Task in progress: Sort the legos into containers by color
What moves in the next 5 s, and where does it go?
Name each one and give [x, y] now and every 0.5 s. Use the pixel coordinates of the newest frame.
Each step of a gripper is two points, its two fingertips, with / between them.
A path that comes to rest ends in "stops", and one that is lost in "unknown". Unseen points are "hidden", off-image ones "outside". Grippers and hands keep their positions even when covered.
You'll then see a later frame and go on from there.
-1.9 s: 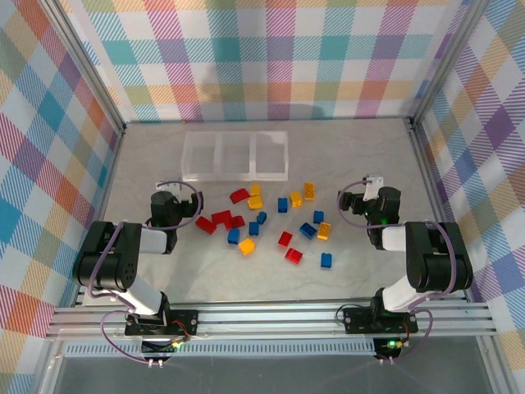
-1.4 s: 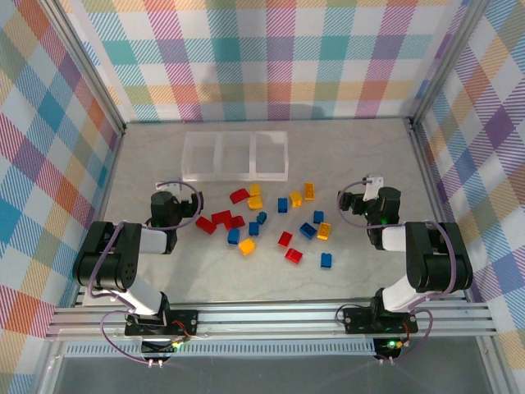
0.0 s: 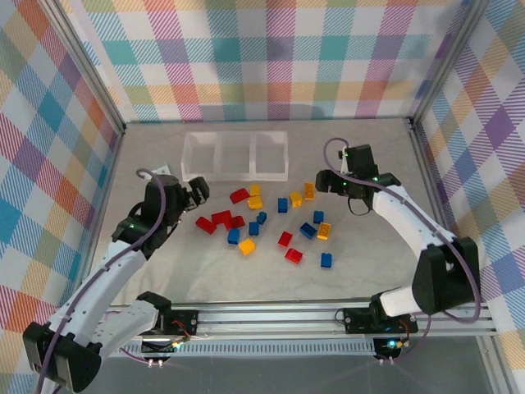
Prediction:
long yellow lego brick: [308, 191] hidden hidden hidden [309, 188] [312, 187] [304, 169] hidden [267, 154] stops
robot's left gripper: [171, 195]/[199, 183] [182, 201]/[212, 193] [187, 202]/[218, 196] [186, 204]/[218, 198] [185, 204]/[217, 199] [184, 205]/[216, 200] [182, 207]/[214, 201] [178, 208]/[210, 200] [181, 230]/[208, 220] [190, 235]/[218, 228] [195, 232]/[217, 225]
robot's right gripper: [321, 182]/[344, 184] [308, 193]/[325, 194] [304, 195]/[318, 196] [302, 191]/[316, 192] [300, 182]/[316, 183] [307, 185]/[315, 185] [304, 169]/[311, 169] [274, 147]/[281, 146] [268, 154]/[285, 151] [285, 168]/[306, 164] [295, 182]/[318, 179]

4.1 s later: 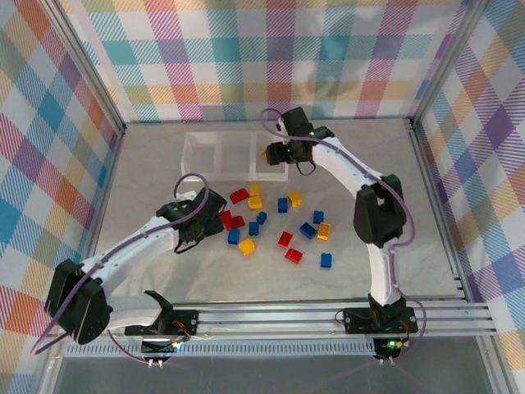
robot's left gripper: [184, 232]/[211, 223] [193, 235]/[220, 229] [196, 232]/[217, 226] [202, 228]/[212, 226] [193, 231]/[201, 230] [195, 186]/[204, 184] [199, 160]/[206, 159] [195, 156]/[209, 154] [182, 159]/[197, 155] [190, 197]/[207, 194] [192, 201]/[209, 197]
robot's right gripper: [271, 158]/[290, 155] [288, 173]/[309, 170] [297, 185]/[319, 182] [298, 185]/[320, 182] [300, 185]/[323, 182] [301, 190]/[324, 187] [304, 199]/[328, 197] [305, 204]/[330, 202] [297, 214]/[316, 212] [280, 207]/[296, 206] [273, 204]/[288, 203]

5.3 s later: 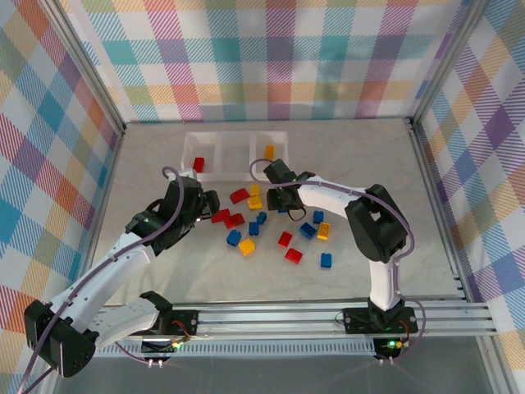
small blue lego brick: [282, 205] [282, 205] [281, 204] hidden hidden hidden [236, 156] stops
robot's left gripper: [194, 201]/[212, 197] [197, 203]/[216, 200] [199, 206]/[218, 203] [194, 214]/[213, 210] [183, 218]/[203, 213] [181, 222]/[204, 216] [200, 220]/[224, 215] [207, 217]/[229, 211] [210, 216]/[227, 212] [194, 194]/[210, 189] [190, 152]/[205, 146]
robot's right gripper: [273, 203]/[287, 202] [276, 202]/[285, 201] [276, 200]/[284, 199] [250, 155]/[258, 154] [226, 148]/[242, 143] [237, 155]/[256, 149] [266, 192]/[287, 186] [289, 209]/[313, 204] [297, 210]/[324, 206] [300, 212]/[326, 208] [306, 219]/[332, 214]

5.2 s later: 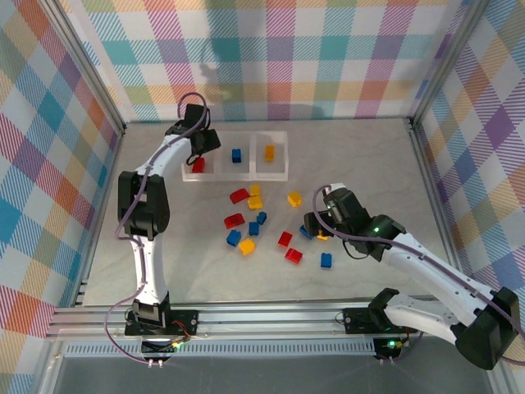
long blue lego brick: [308, 231] hidden hidden hidden hidden [307, 229] [307, 226] hidden hidden [235, 163] [235, 163]
robot's left gripper: [194, 148]/[211, 142] [187, 153]/[207, 145] [191, 177]/[212, 171] [202, 201]/[224, 196] [201, 200]/[223, 195] [198, 198]/[221, 193] [194, 199]/[216, 193] [192, 213]/[215, 207] [189, 218]/[212, 212] [196, 220]/[219, 215] [209, 225]/[232, 219]
robot's right gripper: [310, 219]/[338, 214] [310, 224]/[338, 219] [303, 234]/[326, 225] [303, 233]/[319, 226] [299, 230]/[314, 224] [301, 229]/[309, 226] [287, 205]/[294, 202] [247, 162]/[254, 160] [225, 144]/[234, 140] [230, 153]/[246, 147] [252, 172]/[270, 166]

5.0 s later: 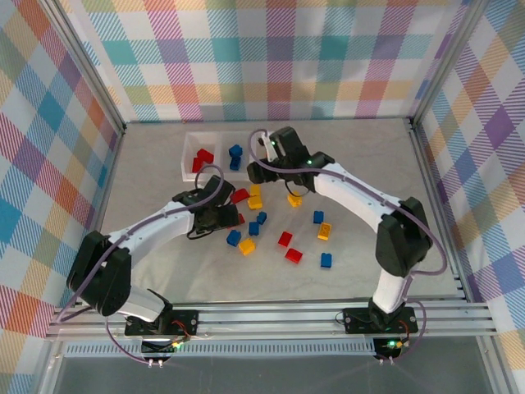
long red lego brick: [234, 221] [234, 221] [234, 221] hidden hidden hidden hidden [208, 165] hidden [208, 165] [208, 165]
robot's left gripper: [209, 224]/[232, 219] [220, 224]/[243, 218] [223, 223]/[245, 217] [226, 224]/[244, 219] [223, 216]/[238, 213] [198, 164]/[214, 159] [191, 150]/[209, 144] [188, 159]/[208, 153] [199, 198]/[222, 194] [191, 210]/[215, 204] [189, 211]/[214, 205]
robot's right gripper: [252, 171]/[270, 165] [273, 208]/[293, 202] [286, 211]/[308, 206] [292, 213]/[314, 208] [295, 214]/[318, 210] [295, 219]/[317, 214] [294, 224]/[317, 219] [293, 223]/[318, 217] [292, 202]/[309, 197] [286, 199]/[300, 195] [290, 200]/[298, 198]

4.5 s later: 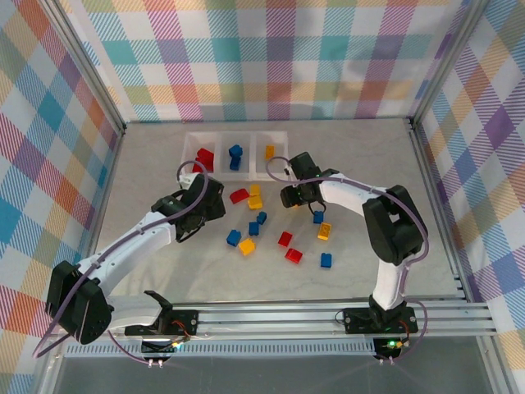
small yellow lego brick: [294, 199] hidden hidden hidden [272, 166] stops
blue lego brick: [234, 238] [234, 238] [234, 238] [234, 238] [234, 238] [234, 238] [234, 238] [233, 238] [233, 238] [234, 222] [235, 192]
robot's left gripper: [191, 210]/[215, 204] [189, 211]/[214, 205] [194, 206]/[218, 200] [197, 208]/[222, 204] [207, 229]/[231, 227] [220, 231]/[240, 232] [226, 232]/[243, 233] [227, 233]/[241, 234] [228, 234]/[239, 235] [233, 223]/[241, 224] [230, 168]/[238, 168]
robot's right gripper: [286, 199]/[300, 195] [290, 200]/[298, 198] [281, 170]/[288, 168] [263, 150]/[280, 145] [278, 176]/[297, 172] [295, 206]/[317, 203] [304, 207]/[326, 205] [306, 207]/[329, 206] [306, 207]/[329, 206] [308, 207]/[331, 205] [312, 208]/[337, 206]

